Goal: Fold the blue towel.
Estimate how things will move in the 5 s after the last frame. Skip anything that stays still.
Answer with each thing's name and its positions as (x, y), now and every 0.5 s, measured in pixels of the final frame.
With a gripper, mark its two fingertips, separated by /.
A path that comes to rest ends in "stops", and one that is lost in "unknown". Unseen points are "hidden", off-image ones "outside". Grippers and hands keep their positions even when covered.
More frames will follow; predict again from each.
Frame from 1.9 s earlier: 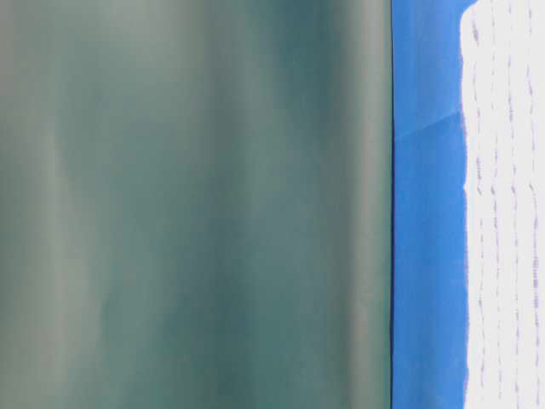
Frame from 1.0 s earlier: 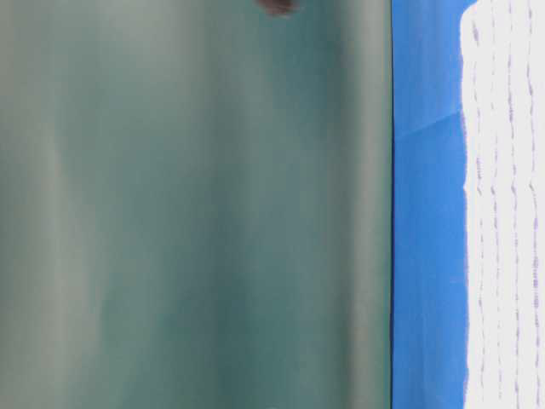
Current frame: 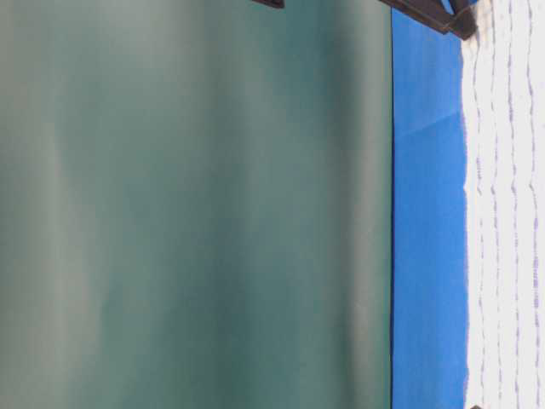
white towel with blue stripes: (508, 204) (507, 204) (501, 205) (493, 209) (530, 192) (538, 107) (542, 55) (542, 55) (542, 55) (542, 55) (542, 69)
right black gripper: (472, 34)/(465, 36) (468, 36)/(465, 38) (454, 35)/(450, 36) (437, 17)/(433, 19) outside outside outside outside outside outside outside
left black gripper: (477, 407)/(473, 407) (475, 403)/(471, 403) (465, 400)/(460, 399) outside outside outside outside outside outside outside outside

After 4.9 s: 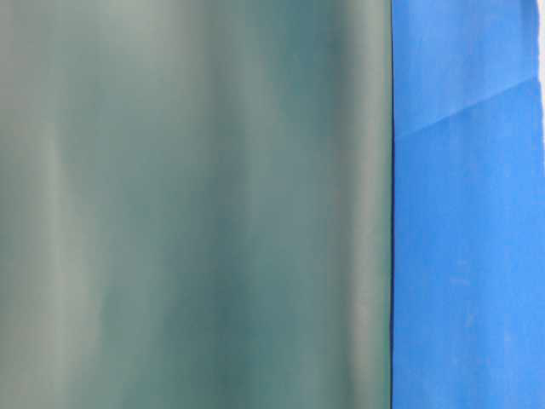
white towel with blue stripes: (542, 55) (539, 119) (482, 177) (447, 221) (443, 250) (446, 189) (457, 94) (473, 113) (489, 189) (495, 210) (497, 220)
right black gripper: outside outside outside outside (323, 110)/(319, 113) (299, 149)/(295, 152) (298, 141)/(294, 144) (328, 161)/(324, 164) (358, 209)/(353, 213) (378, 227)/(373, 231) (398, 216)/(392, 220)
left black gripper: outside outside outside outside (373, 335)/(362, 327) (377, 207)/(364, 199) (392, 48)/(377, 43) (430, 68)/(415, 65) (471, 175)/(455, 166) (494, 212)/(476, 195) (495, 271)/(478, 243)

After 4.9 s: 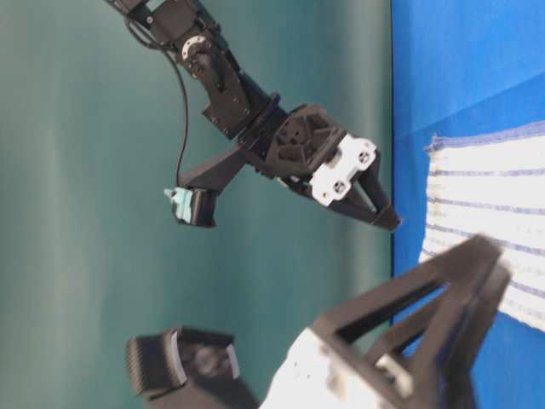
white towel with blue stripes: (497, 220) (497, 220) (497, 220) (497, 220) (497, 220) (497, 220) (493, 220) (485, 219) (484, 220) (506, 219) (517, 219)
right black gripper: (399, 223)/(394, 228) (391, 180)/(381, 184) (382, 137)/(368, 139) (374, 110)/(360, 112) (409, 138)/(403, 142) (439, 159)/(434, 163) (441, 162)/(436, 166) (429, 159)/(424, 163) (445, 153)/(439, 159) (513, 139)/(503, 148) (543, 133)/(539, 142)
left black gripper: (506, 269)/(488, 239) (445, 282)/(431, 260) (385, 295)/(374, 281) (348, 298)/(341, 291) (394, 267)/(386, 263) (426, 257)/(419, 252) (433, 259)/(427, 255) (422, 266)/(416, 261) (415, 278)/(407, 273) (499, 310)/(485, 301) (541, 329)/(534, 319)

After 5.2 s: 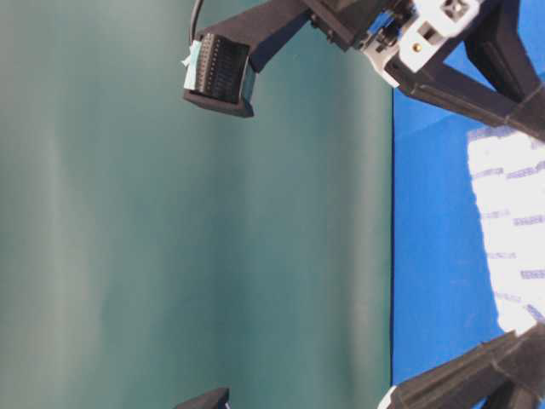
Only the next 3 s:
white towel with blue stripes: (518, 220) (526, 227) stops
right black gripper: (543, 132)/(543, 141) (543, 111)/(543, 122) (543, 96)/(543, 126) (435, 52)/(409, 93) outside outside outside
left black gripper: (543, 332)/(542, 324) (543, 357)/(543, 341) (543, 372)/(532, 338) outside outside outside outside

